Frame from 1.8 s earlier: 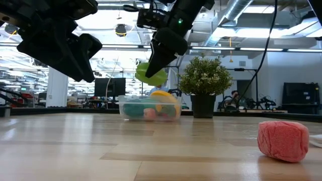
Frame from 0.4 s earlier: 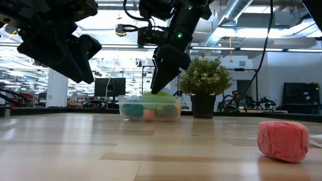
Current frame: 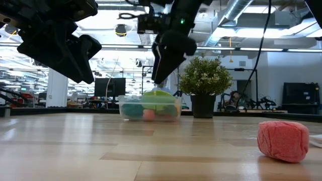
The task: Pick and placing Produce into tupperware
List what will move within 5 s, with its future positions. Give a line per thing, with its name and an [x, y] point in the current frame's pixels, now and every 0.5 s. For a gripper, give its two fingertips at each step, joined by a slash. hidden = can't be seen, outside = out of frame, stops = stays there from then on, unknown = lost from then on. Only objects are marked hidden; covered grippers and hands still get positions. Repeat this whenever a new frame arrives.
robot's left gripper: [91, 82]/[82, 81] [89, 83]/[80, 82] [86, 81]/[75, 80] [92, 64]/[80, 62] [104, 59]/[95, 59] [103, 60]/[94, 59] [103, 60]/[94, 59] [103, 61]/[94, 60] [103, 61]/[94, 60] [102, 61]/[93, 60] [100, 63]/[91, 62]
robot's right gripper: [157, 84]/[154, 80] [192, 81]/[180, 78] [224, 63]/[202, 62] [258, 35]/[228, 34] outside/[244, 32] outside/[253, 84] [308, 98]/[244, 109] [316, 103]/[246, 115] [308, 90]/[242, 107] [313, 83]/[242, 102] [315, 114]/[241, 123]

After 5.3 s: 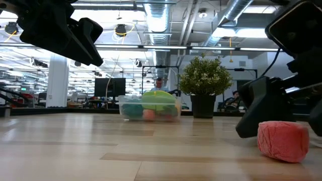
pink plush cube: [283, 141] [275, 139] [266, 138] [255, 128] [225, 94] [193, 71] [172, 68] [159, 66] [151, 63] [150, 61] [146, 63]
robot's left gripper: [100, 63]/[91, 62] [100, 63]/[91, 63] [100, 64]/[91, 63] [100, 63]/[91, 63] [100, 64]/[91, 63] [96, 65]/[86, 63] [93, 66]/[82, 65] [92, 68]/[81, 66] [92, 69]/[80, 67] [91, 70]/[79, 69] [90, 71]/[79, 70]
robot's right gripper: [306, 126]/[240, 131] [286, 142]/[248, 141] [277, 143]/[253, 142] [268, 131]/[247, 131] [232, 105]/[218, 107] [194, 66]/[189, 68] [174, 78]/[174, 79] [160, 68]/[161, 69] [151, 64]/[153, 64] [151, 64]/[152, 65] [147, 65]/[148, 66]

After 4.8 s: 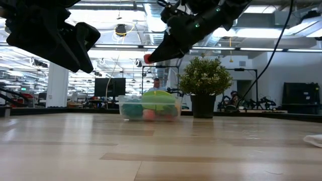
pink plush cube: [148, 59] [142, 70] [135, 81] hidden hidden hidden hidden hidden hidden hidden hidden
robot's left gripper: [90, 70]/[79, 70] [90, 72]/[78, 71] [86, 75]/[75, 74] [81, 74]/[69, 73] [82, 74]/[69, 73] [82, 74]/[69, 73] [83, 72]/[70, 71] [97, 69]/[87, 71] [118, 46]/[115, 51] outside outside
robot's right gripper: [149, 60]/[150, 61] [138, 75]/[140, 76] [131, 86]/[133, 86] [134, 88]/[136, 88] [134, 89]/[136, 89] [134, 89]/[137, 89] [128, 77]/[131, 77] [151, 78]/[151, 78] [155, 76]/[153, 77] [155, 44]/[152, 50] outside/[198, 6]

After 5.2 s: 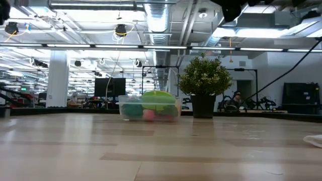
robot's left gripper: outside outside outside outside outside [66, 3]/outside [71, 5]/[62, 0] [80, 15]/[75, 11] [78, 29]/[70, 25] [80, 39]/[74, 36] [85, 46]/[80, 44]
robot's right gripper: outside outside/[208, 2] outside [231, 3]/[225, 12] [231, 6]/[226, 14] [229, 10]/[224, 18] [231, 8]/[225, 16] [231, 9]/[225, 17] [231, 10]/[225, 18] [231, 13]/[226, 21] [231, 13]/[226, 21]

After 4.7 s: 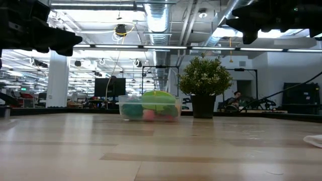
robot's left gripper: [81, 40]/[75, 37] [86, 48]/[82, 46] stops
robot's right gripper: [231, 13]/[226, 21] [229, 15]/[225, 23] [235, 22]/[230, 30] [244, 22]/[236, 30] [248, 21]/[241, 29] [262, 13]/[254, 20] [265, 16]/[255, 23] [269, 25]/[258, 31] [264, 37]/[254, 42] [260, 40]/[252, 45] [260, 40]/[252, 45]

